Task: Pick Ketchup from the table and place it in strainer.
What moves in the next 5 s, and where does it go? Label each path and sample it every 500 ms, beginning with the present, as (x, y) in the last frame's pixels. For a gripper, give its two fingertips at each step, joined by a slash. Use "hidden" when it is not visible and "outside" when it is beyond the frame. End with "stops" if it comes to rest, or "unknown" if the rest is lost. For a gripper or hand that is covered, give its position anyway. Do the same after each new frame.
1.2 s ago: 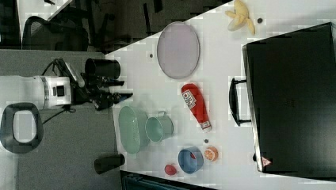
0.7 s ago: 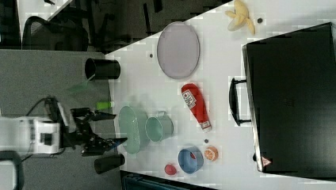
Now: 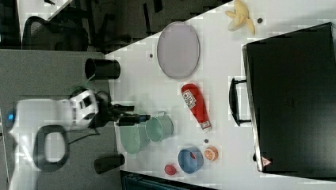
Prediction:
red ketchup bottle: (196, 105) (196, 105) (196, 105) (196, 105) (194, 106) (189, 108) (180, 110) (154, 113) (129, 117) (124, 120) (120, 124)
robot gripper: (150, 117)/(134, 108) (172, 108)/(165, 108) (189, 108)/(177, 113) (200, 106)/(186, 112) (199, 103)/(187, 109) (194, 105)/(184, 109) (184, 107)/(176, 110) (159, 110)/(151, 113) (134, 114)/(126, 115) (129, 118)/(122, 119) (124, 122)/(118, 123)

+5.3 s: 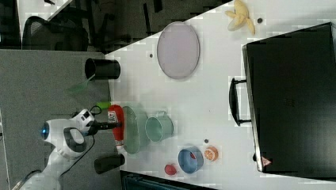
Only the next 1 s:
red ketchup bottle: (117, 126) (127, 129) (134, 130)
robot gripper: (121, 124)/(116, 125) (127, 125)/(121, 126) (131, 125)/(125, 127)

